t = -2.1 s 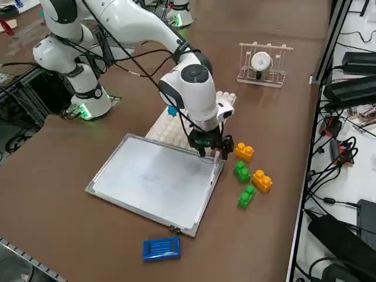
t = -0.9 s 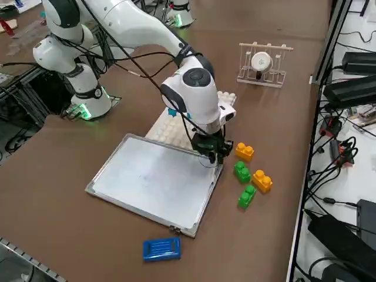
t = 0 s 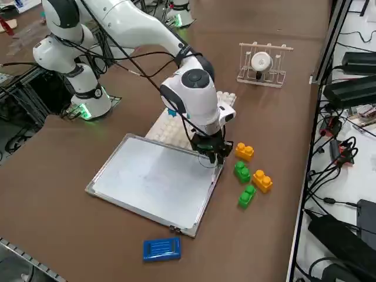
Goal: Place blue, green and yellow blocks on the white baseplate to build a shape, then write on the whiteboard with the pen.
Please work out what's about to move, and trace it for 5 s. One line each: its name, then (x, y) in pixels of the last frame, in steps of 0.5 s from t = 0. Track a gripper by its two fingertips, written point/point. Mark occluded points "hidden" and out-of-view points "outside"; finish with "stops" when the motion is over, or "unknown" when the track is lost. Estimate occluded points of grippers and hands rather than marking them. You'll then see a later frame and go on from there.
white pen with red cap: (215, 165) (209, 154) (195, 149) (178, 146) (161, 143) (153, 146) (148, 152) (148, 154) (149, 154) (157, 150) (175, 145)
gripper: (219, 162)/(215, 162) (215, 154)/(210, 153) (191, 137)/(186, 136) (173, 133)/(169, 133) (163, 136)/(159, 136) (155, 146)/(152, 145) (152, 150)/(148, 149) (150, 152)/(146, 152) (151, 152)/(148, 152) (161, 148)/(157, 147) (178, 142)/(174, 142)

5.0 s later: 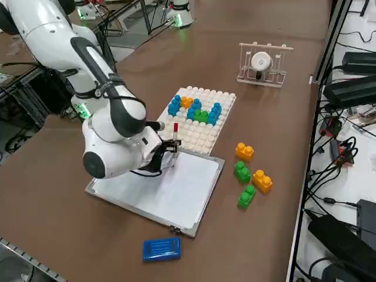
white pen with red cap: (175, 145) (176, 152) (177, 159) (181, 162) (191, 157) (200, 151) (200, 153) (197, 157) (196, 161) (202, 163) (209, 166)
gripper: (178, 142)/(174, 142) (187, 152)/(184, 151) (179, 162)/(175, 162) (186, 158)/(182, 158) (199, 151)/(195, 150) (205, 146)/(202, 146) (204, 149)/(200, 150) (196, 151)/(192, 152) (199, 160)/(195, 160) (212, 162)/(207, 162) (212, 166)/(208, 166)

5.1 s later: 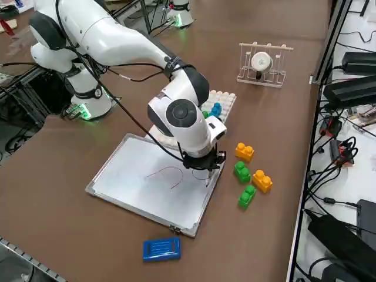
gripper: (212, 166)/(208, 166) (217, 166)/(204, 166) (220, 166)/(200, 165) (221, 158)/(197, 157) (215, 140)/(190, 133) (209, 109)/(191, 93) (204, 91)/(199, 71) (198, 77)/(203, 58) (181, 64)/(194, 48) (180, 45)/(193, 32) (178, 45)/(192, 32)

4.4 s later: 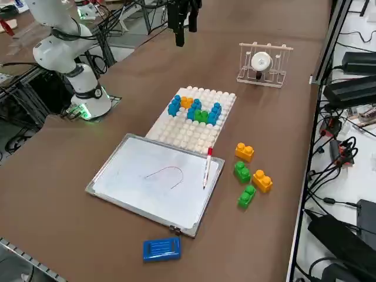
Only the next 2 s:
gripper: (180, 46)/(193, 32) (179, 45)/(193, 32) (175, 43)/(188, 29) (174, 34)/(187, 21) (174, 34)/(187, 21)

